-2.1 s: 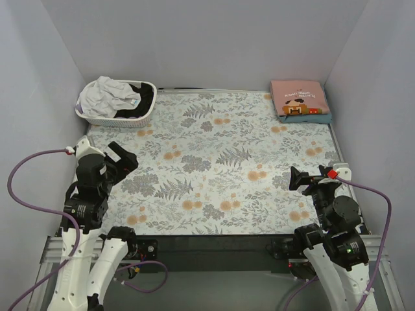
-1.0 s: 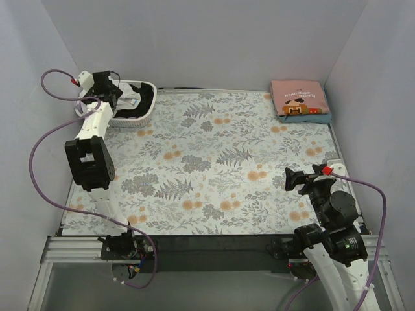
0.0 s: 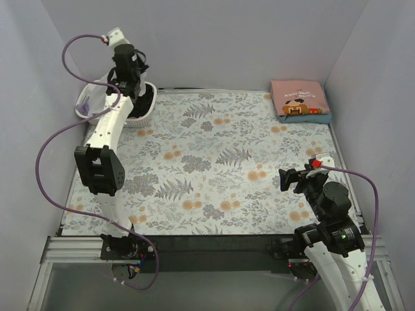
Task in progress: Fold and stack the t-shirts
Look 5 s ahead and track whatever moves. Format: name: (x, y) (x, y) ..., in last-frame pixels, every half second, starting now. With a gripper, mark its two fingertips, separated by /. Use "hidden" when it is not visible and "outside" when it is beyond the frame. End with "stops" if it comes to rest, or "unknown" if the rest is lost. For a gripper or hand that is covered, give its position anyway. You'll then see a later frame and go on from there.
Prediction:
white t-shirt: (115, 93) (227, 129) (239, 171) (239, 171) (239, 171) (239, 171) (239, 171) (239, 171) (237, 168) (238, 164) (240, 162)
robot's left gripper: (138, 60)/(140, 59) (197, 94)/(201, 95) (156, 148)/(173, 145) (185, 180)/(195, 177) (190, 194)/(205, 188) (195, 209)/(206, 205) (195, 206)/(204, 202) (194, 203)/(205, 199) (194, 196)/(198, 194) (181, 174)/(182, 173) (174, 179)/(184, 172)
robot's right gripper: (280, 169)/(303, 164) (280, 169)/(303, 164) (254, 168)/(270, 163) (242, 191)/(255, 188) (243, 189)/(256, 186) (241, 187)/(254, 184) (240, 187)/(253, 183) (240, 186)/(252, 183) (240, 186)/(252, 182) (238, 182)/(251, 178) (242, 170)/(254, 167)

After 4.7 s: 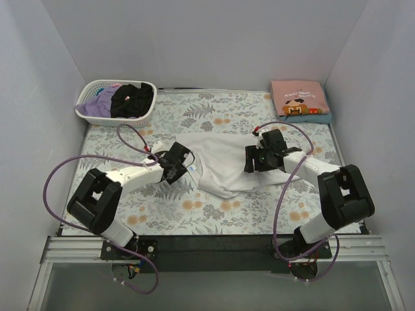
white t-shirt: (240, 162) (240, 162) (240, 162) (240, 162) (240, 162) (231, 171) (230, 172) (229, 172) (222, 165) (215, 150) (215, 150)
robot's left gripper: (174, 177)/(181, 172) (160, 170)/(174, 163) (143, 166)/(158, 160) (142, 165)/(157, 160) (142, 165)/(157, 160) (140, 164)/(155, 158) (173, 176)/(183, 173) (181, 192)/(187, 190) (167, 170)/(173, 167) (159, 158)/(172, 151) (162, 192)/(174, 183)
robot's right gripper: (244, 170)/(257, 168) (230, 189)/(236, 184) (226, 202)/(231, 196) (227, 196)/(232, 191) (215, 192)/(215, 192) (194, 203)/(198, 199) (243, 177)/(253, 175) (256, 180)/(266, 179) (256, 171)/(266, 171) (242, 157)/(250, 157) (218, 187)/(226, 187)

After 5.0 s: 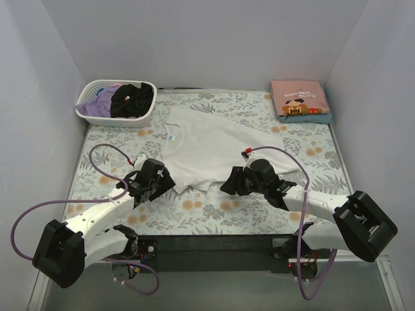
white t-shirt: (215, 150) (215, 150) (215, 150) (215, 150) (215, 150) (212, 154) (211, 155) (210, 157) (208, 159) (208, 159) (203, 159)
robot's left gripper: (161, 191)/(174, 183) (171, 195)/(181, 188) (176, 193)/(185, 187) (179, 191)/(182, 189) (176, 171)/(177, 170) (163, 184)/(176, 178) (170, 194)/(179, 190) (168, 196)/(175, 193) (152, 193)/(166, 187) (148, 171)/(164, 166) (147, 169)/(163, 164)
robot's right gripper: (220, 188)/(228, 188) (209, 189)/(216, 190) (204, 188)/(207, 188) (205, 189)/(205, 189) (204, 183)/(204, 183) (210, 188)/(215, 187) (223, 182)/(230, 180) (266, 171)/(277, 173) (284, 176)/(297, 184) (277, 180)/(282, 183) (264, 145)/(264, 145)

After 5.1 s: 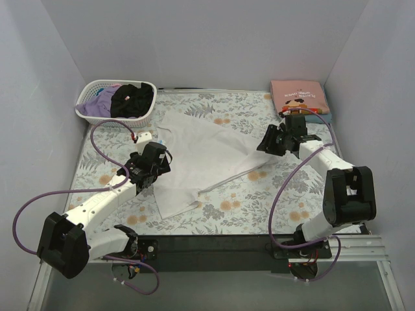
white t-shirt: (202, 159) (202, 159) (202, 159) (202, 159) (202, 159) (207, 160) (211, 163) (213, 165) (213, 165) (213, 165) (212, 153)
robot's left gripper: (148, 168)/(163, 164) (149, 169)/(165, 164) (149, 169)/(165, 165) (149, 170)/(165, 166) (149, 170)/(165, 166) (149, 170)/(165, 166) (151, 174)/(167, 170) (147, 196)/(159, 190) (151, 209)/(159, 204) (156, 207)/(158, 206) (158, 132)/(159, 131)
robot's right gripper: (258, 148)/(265, 151) (266, 161)/(273, 164) (266, 157)/(272, 160) (267, 156)/(272, 159) (269, 155)/(269, 155) (275, 180)/(275, 180) (279, 202)/(279, 202) (278, 205)/(278, 205) (277, 204)/(277, 204) (277, 201)/(277, 201) (287, 146)/(287, 146)

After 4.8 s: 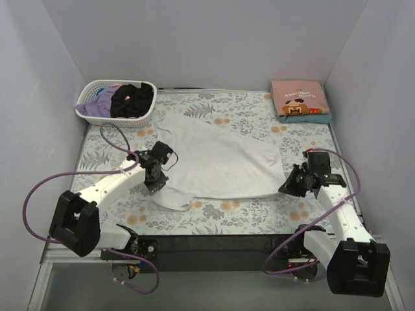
white t-shirt: (213, 163) (211, 137) (209, 111) (211, 147) (215, 178) (221, 171) (221, 172) stops
robot's left gripper: (158, 188)/(159, 187) (146, 94)/(148, 93) (87, 75)/(89, 74) (108, 62)/(110, 61) (164, 120)/(165, 119) (167, 124)/(169, 124) (166, 125)/(167, 125) (165, 134)/(166, 134) (167, 144)/(168, 143) stops
robot's right gripper: (280, 189)/(280, 189) (297, 115)/(297, 115) (328, 93)/(328, 93) (320, 85)/(320, 85) (281, 127)/(281, 127) (281, 130)/(281, 130) (286, 128)/(286, 128) (288, 135)/(288, 135) (286, 142)/(286, 142) stops

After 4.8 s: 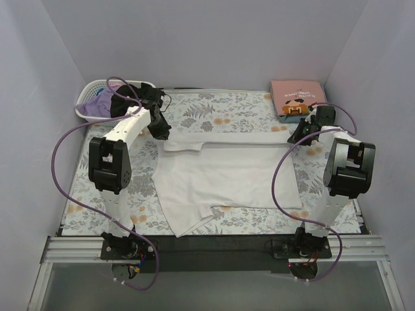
robot's left gripper: (165, 140)/(167, 139) (168, 149)/(169, 148) (171, 153)/(172, 152) (171, 156)/(173, 155) (166, 161)/(175, 154) (168, 161)/(177, 154) (171, 163)/(180, 158) (175, 163)/(180, 160) (175, 160)/(178, 158) (172, 168)/(177, 164) (165, 158)/(172, 151)
robot's right gripper: (289, 141)/(289, 141) (287, 146)/(287, 146) (291, 138)/(300, 142) (249, 139)/(255, 140) (209, 156)/(213, 157) (202, 154)/(206, 155) (200, 156)/(204, 157) (202, 157)/(202, 157) (206, 156)/(206, 156) (208, 154)/(212, 154) (239, 140)/(245, 142)

